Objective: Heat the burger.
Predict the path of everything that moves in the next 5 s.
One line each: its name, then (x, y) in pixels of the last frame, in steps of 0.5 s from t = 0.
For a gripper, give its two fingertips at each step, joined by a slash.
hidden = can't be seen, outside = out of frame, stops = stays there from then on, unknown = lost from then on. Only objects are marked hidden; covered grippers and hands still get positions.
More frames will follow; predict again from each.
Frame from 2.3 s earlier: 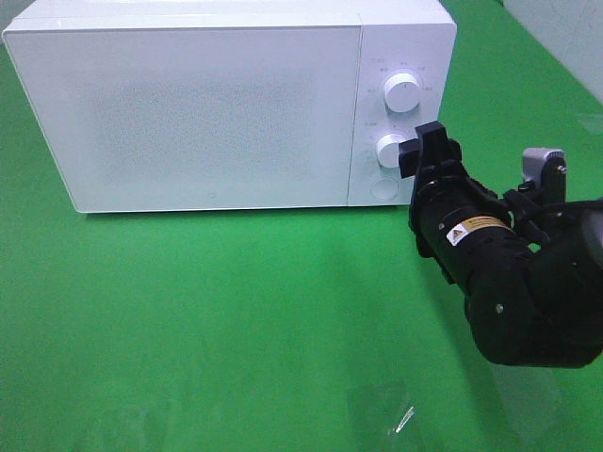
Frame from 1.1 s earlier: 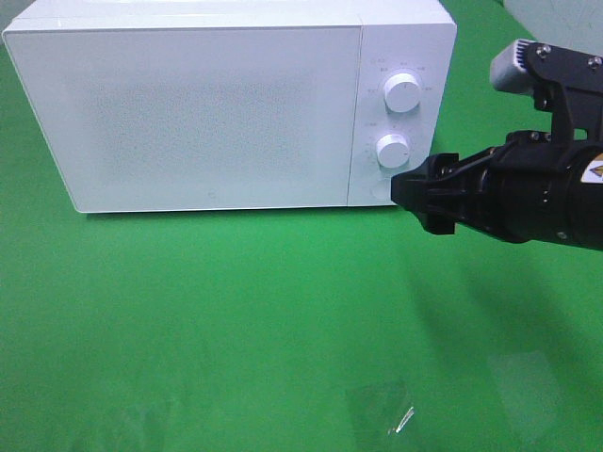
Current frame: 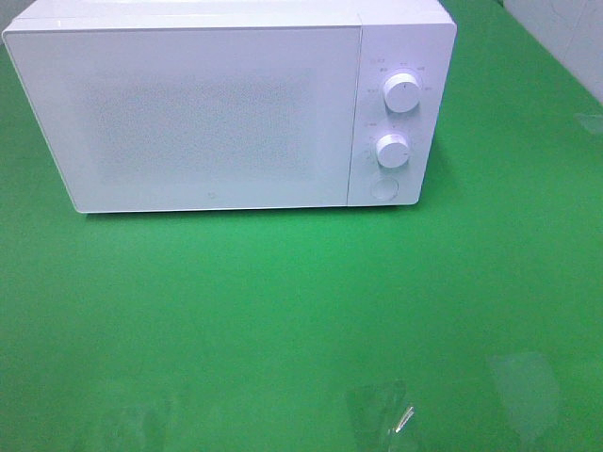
black robot gripper: outside outside outside outside outside outside (560, 103)/(555, 121) (498, 135)/(494, 151) (437, 166)/(434, 180) (414, 189)/(412, 200) (416, 195)/(416, 205)

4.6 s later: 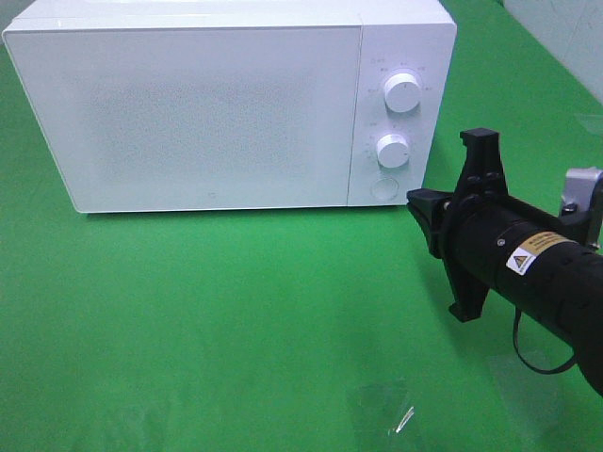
white microwave door: (200, 121) (200, 121) (200, 121) (200, 121) (200, 121) (200, 121) (200, 121) (200, 121) (200, 121) (194, 137) (159, 173)
black robot gripper: (409, 193)/(408, 204) (418, 195)/(417, 205) (403, 185)/(403, 195) (387, 182)/(387, 191) (388, 183)/(388, 192) (390, 184)/(390, 193) (386, 184)/(386, 192) (381, 183)/(381, 191) stops

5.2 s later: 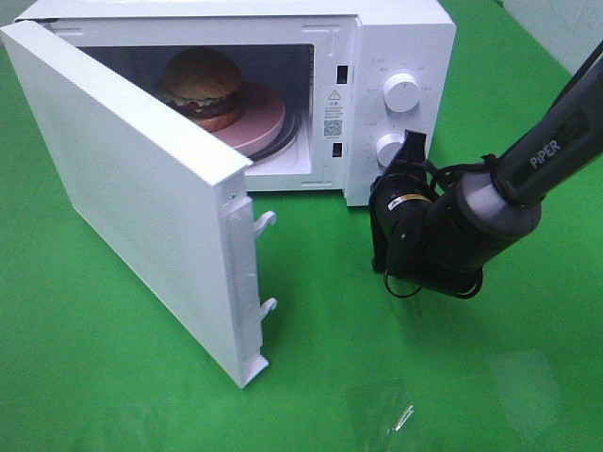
white microwave door: (138, 190) (114, 207) stops
black robot gripper: (378, 182)/(378, 189) (379, 182)/(379, 189) (380, 183)/(380, 191) (373, 187)/(373, 195) (371, 190)/(371, 199) (375, 189)/(375, 201) (379, 189)/(379, 203) (380, 179)/(383, 203) (379, 163)/(387, 202) (356, 143)/(367, 196) (278, 127)/(292, 188)

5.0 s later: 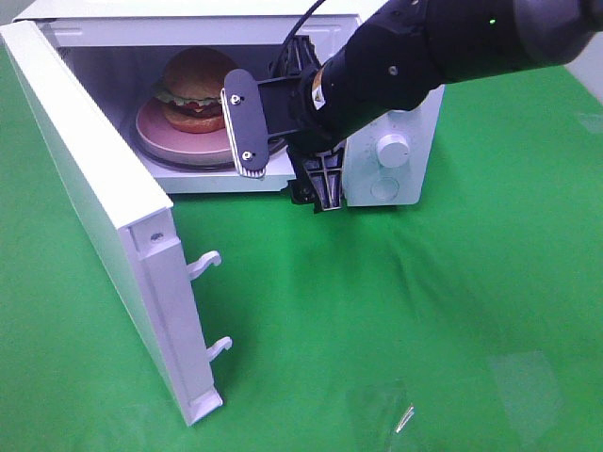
pink plate: (211, 121) (211, 121) (211, 121) (211, 121) (211, 121) (211, 121) (227, 119) (219, 126) (226, 134) (230, 143) (227, 147)
burger: (200, 90) (200, 90) (200, 90) (200, 90) (200, 90) (200, 90) (224, 88) (213, 93) (213, 100) (213, 109) (211, 111)
black robot gripper: (278, 127)/(292, 188) (249, 130)/(259, 187) (232, 124)/(240, 178) (226, 128)/(234, 179) (223, 135)/(229, 173) (220, 142)/(224, 167) (224, 151)/(225, 160) (223, 157)/(225, 166) (239, 163)/(242, 173) (256, 171)/(259, 180) (260, 176)/(263, 186)

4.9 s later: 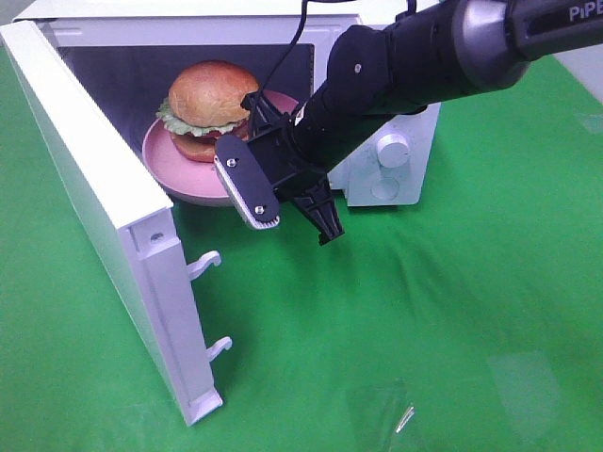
pink plate: (227, 147) (228, 147) (253, 171) (306, 184) (362, 198) (425, 215) (495, 219) (565, 223) (598, 251) (601, 278) hidden
burger: (211, 112) (213, 108) (236, 130) (293, 136) (353, 144) (422, 155) (497, 165) (573, 175) hidden hidden hidden
black robot gripper: (259, 176)/(262, 186) (263, 176)/(266, 186) (292, 205)/(295, 216) (350, 226)/(352, 237) (407, 250)/(409, 264) (464, 282)/(460, 304) (511, 279)/(509, 299) (558, 276)/(558, 294) (590, 275)/(589, 289) (601, 280)/(601, 291) (601, 282)/(601, 303)

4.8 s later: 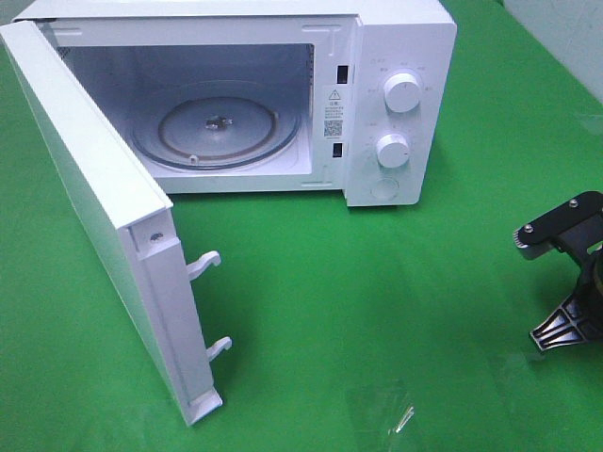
black robot gripper: (601, 287)/(601, 299) (601, 275)/(601, 310) (550, 244)/(540, 276) (582, 266)/(572, 286) outside outside outside outside outside outside outside

